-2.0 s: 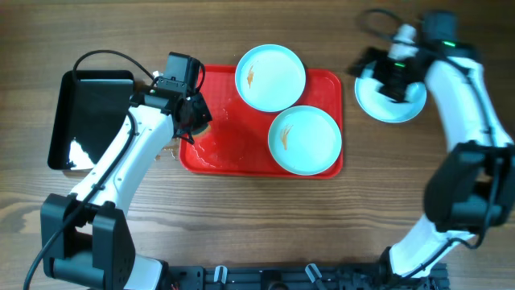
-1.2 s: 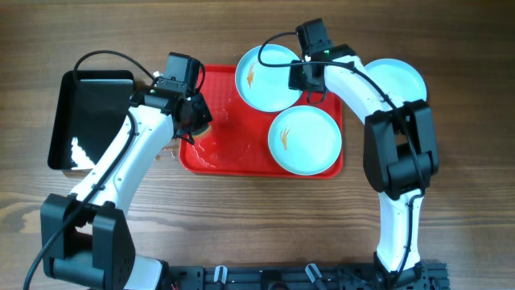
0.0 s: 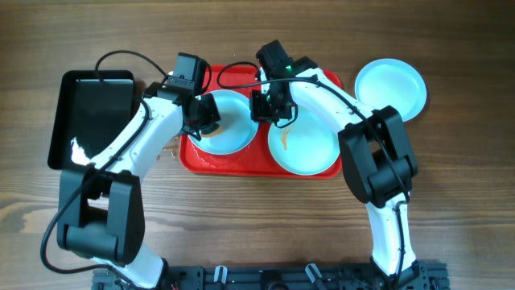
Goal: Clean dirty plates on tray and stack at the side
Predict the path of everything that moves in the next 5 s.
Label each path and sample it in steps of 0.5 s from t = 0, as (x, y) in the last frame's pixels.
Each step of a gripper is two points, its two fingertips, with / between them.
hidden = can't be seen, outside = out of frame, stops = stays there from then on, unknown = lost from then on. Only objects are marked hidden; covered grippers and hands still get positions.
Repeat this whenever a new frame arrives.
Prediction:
light blue plate: (224, 122) (218, 126) (219, 129) (222, 130) (223, 130) (220, 130) (220, 131) (220, 131) (252, 84) (278, 48) (294, 48)
green and orange sponge: (209, 127) (217, 135) (209, 135) (215, 131) (222, 128) (201, 129) (213, 141) (199, 142) (204, 136) (209, 131) (210, 128)
robot's left gripper: (207, 120)/(207, 120) (221, 131)/(221, 131) (198, 131)/(198, 131) (207, 117)/(207, 117) (225, 121)/(225, 121) (187, 124)/(187, 124) (215, 132)/(215, 132) (189, 138)/(190, 138) (195, 120)/(195, 120) (206, 119)/(206, 119) (206, 119)/(206, 119)
robot's right gripper: (255, 119)/(256, 119) (248, 124)/(248, 124) (249, 125)/(249, 124) (256, 125)/(256, 125) (257, 125)/(258, 125) (254, 126)/(254, 126) (255, 126)/(255, 126) (255, 126)/(255, 126) (269, 95)/(270, 95) (312, 28)/(312, 28) (313, 26)/(313, 26)

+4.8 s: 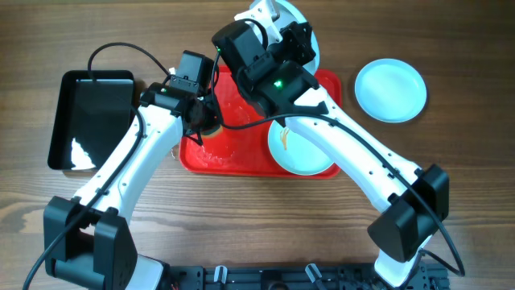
light blue plate: (286, 40) (306, 60) (390, 64) (391, 74) (391, 84) (391, 90) stops
pale turquoise plate: (305, 140) (305, 140) (305, 140) (305, 140) (305, 140) (305, 140) (302, 139) (289, 134) (276, 128) (260, 126) (260, 126)
robot's right gripper: (308, 26)/(309, 26) (343, 48)/(343, 48) (420, 84)/(420, 84) (410, 81)/(431, 110) (317, 122)/(350, 133) (316, 144)/(334, 153) (324, 156)/(343, 166) (319, 155)/(335, 163) (289, 146)/(304, 151) (286, 119)/(306, 124) (278, 143)/(291, 149)

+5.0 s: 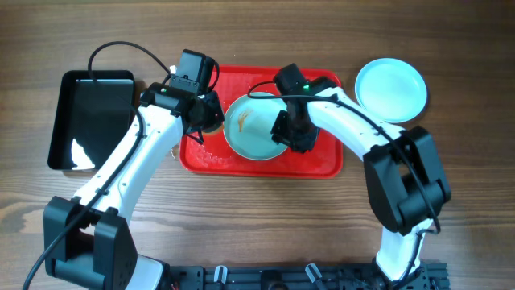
pale turquoise plate: (260, 126) (260, 126) (255, 123) (249, 122) (246, 130) (244, 129) (242, 129) (241, 130) (241, 131) (252, 124) (267, 111)
green and orange sponge: (212, 126) (212, 126) (215, 129) (221, 132) (227, 131) (237, 133) (229, 128) (222, 123) (236, 135) (218, 135) (210, 131)
robot's left gripper: (207, 117)/(208, 116) (207, 117)/(208, 117) (208, 117)/(208, 117) (218, 125)/(218, 125) (225, 123)/(225, 123) (240, 126)/(240, 126) (224, 132)/(224, 132) (210, 114)/(210, 114) (241, 129)/(241, 129) (199, 125)/(199, 125) (198, 118)/(198, 118)
robot's right gripper: (278, 143)/(291, 149) (282, 141)/(292, 147) (286, 139)/(287, 139) (282, 125)/(283, 125) (281, 129)/(281, 129) (278, 130)/(278, 130) (276, 131)/(276, 131) (275, 132)/(275, 132) (276, 132)/(276, 132) (272, 133)/(272, 133) (295, 122)/(295, 122)

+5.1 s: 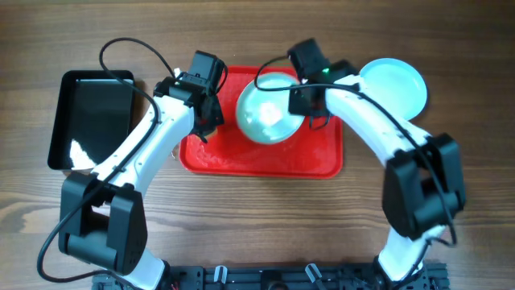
pale turquoise plate: (270, 108) (300, 73) (297, 74) (277, 104) (262, 120) (261, 122) (267, 123) (270, 122) (303, 75) (317, 45) (328, 51)
green and orange sponge: (208, 130) (213, 130) (215, 130) (221, 124) (242, 122) (257, 132) (259, 144) (239, 125) (220, 119) (216, 120) (216, 121)
robot's left gripper: (202, 121)/(202, 121) (211, 120)/(211, 120) (210, 120)/(211, 120) (212, 119)/(212, 119) (250, 113)/(250, 113) (260, 128)/(260, 128) (256, 138)/(256, 138) (234, 113)/(234, 113) (208, 109)/(208, 109) (210, 113)/(210, 113) (211, 113)/(211, 113)
robot's right gripper: (306, 105)/(307, 105) (337, 61)/(338, 61) (333, 63)/(334, 62) (319, 108)/(320, 108) (292, 130)/(292, 130) (292, 128)/(292, 128) (300, 131)/(300, 131) (302, 129)/(303, 130) (341, 74)/(342, 74) (353, 44)/(353, 44) (346, 71)/(346, 71)

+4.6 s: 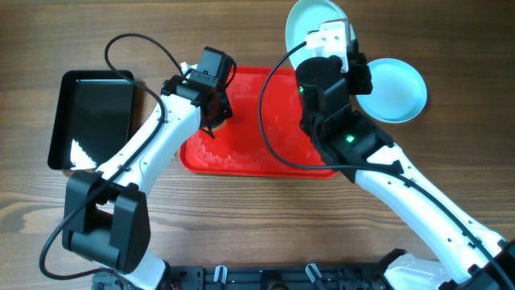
pale turquoise plate: (319, 39) (332, 56) (346, 72) (372, 82) (391, 89) stops
green and orange sponge: (216, 121) (216, 121) (217, 122) (218, 121) (213, 119) (173, 115) (115, 132) (100, 140) hidden hidden hidden
robot's left gripper: (210, 113)/(210, 113) (211, 113)/(211, 113) (211, 113)/(211, 113) (212, 113)/(212, 113) (214, 109)/(214, 109) (164, 106)/(164, 106) (95, 130)/(101, 123) (104, 120)/(113, 105) (125, 145)/(152, 114) (132, 145)/(160, 115) (132, 145)/(160, 115)
robot's right gripper: (354, 43)/(354, 43) (346, 77)/(346, 77) (388, 82)/(388, 82) (426, 92)/(429, 97) (350, 75)/(367, 91) (264, 111)/(296, 121) (269, 115)/(300, 128) (273, 128)/(306, 138) (325, 148)/(367, 153) (318, 150)/(361, 153) (308, 133)/(350, 130)

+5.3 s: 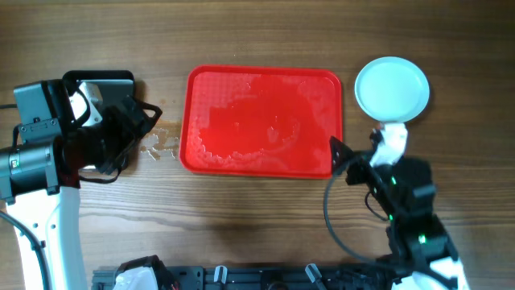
robot's left gripper: (132, 145)/(160, 115) (132, 145)/(160, 115) (132, 145)/(160, 115) (132, 145)/(160, 115) (132, 145)/(160, 115) (131, 148)/(159, 118) (140, 136)/(175, 121) (156, 153)/(190, 152) (137, 150)/(175, 150) (141, 153)/(182, 156) (139, 151)/(183, 158)
robot's right gripper: (334, 140)/(371, 136) (364, 145)/(406, 138) (373, 144)/(415, 141) (367, 149)/(412, 144) stops

